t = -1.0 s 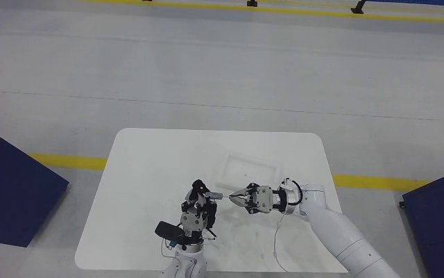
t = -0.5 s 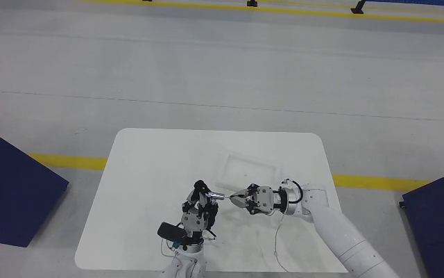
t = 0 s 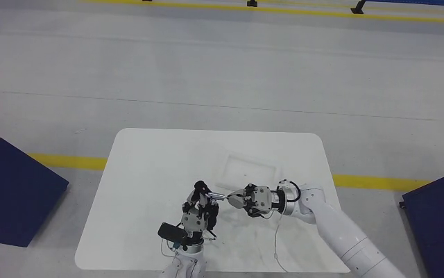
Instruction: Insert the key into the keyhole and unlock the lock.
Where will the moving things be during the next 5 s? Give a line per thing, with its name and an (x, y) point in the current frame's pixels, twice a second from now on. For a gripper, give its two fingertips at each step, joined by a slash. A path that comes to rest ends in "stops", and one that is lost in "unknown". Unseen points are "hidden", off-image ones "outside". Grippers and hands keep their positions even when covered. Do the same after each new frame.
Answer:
black fabric-covered chain lock: (208, 204) (209, 204) (210, 202) (210, 200) (211, 202) (211, 206) (211, 210) (204, 207) (194, 197) (167, 162) (162, 163)
small silver key: (228, 197) (229, 197) (230, 193) (232, 190) (234, 190) (232, 189) (227, 187) (216, 178) (201, 165) (186, 134) (180, 151)
robot's left gripper: (201, 185)/(202, 186) (201, 185)/(202, 186) (200, 185)/(202, 185) (200, 185)/(201, 185) (199, 184)/(200, 185) (200, 185)/(201, 185) (196, 183)/(197, 184) (193, 182)/(194, 182) (165, 164)/(166, 164) (144, 114)/(146, 114) (154, 144)/(155, 144)
robot's right gripper: (227, 194)/(227, 194) (228, 194)/(228, 194) (231, 187)/(231, 187) (230, 187)/(230, 187) (234, 187)/(234, 188) (234, 186)/(234, 187) (244, 162)/(237, 193) (261, 171)/(253, 191) (261, 175)/(253, 192) stops

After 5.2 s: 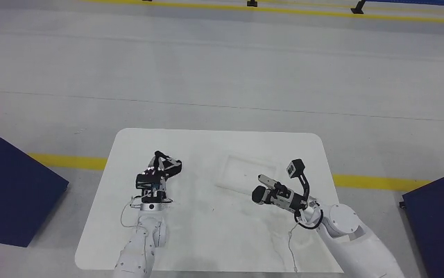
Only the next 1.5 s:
black fabric-covered chain lock: (165, 170) (171, 171) (177, 173) (180, 177)
small silver key: (176, 164) (184, 167) (191, 169) (201, 177)
robot's left gripper: (158, 154)/(159, 154) (169, 162)/(170, 163) (173, 170)/(176, 172) (156, 169)/(193, 183)

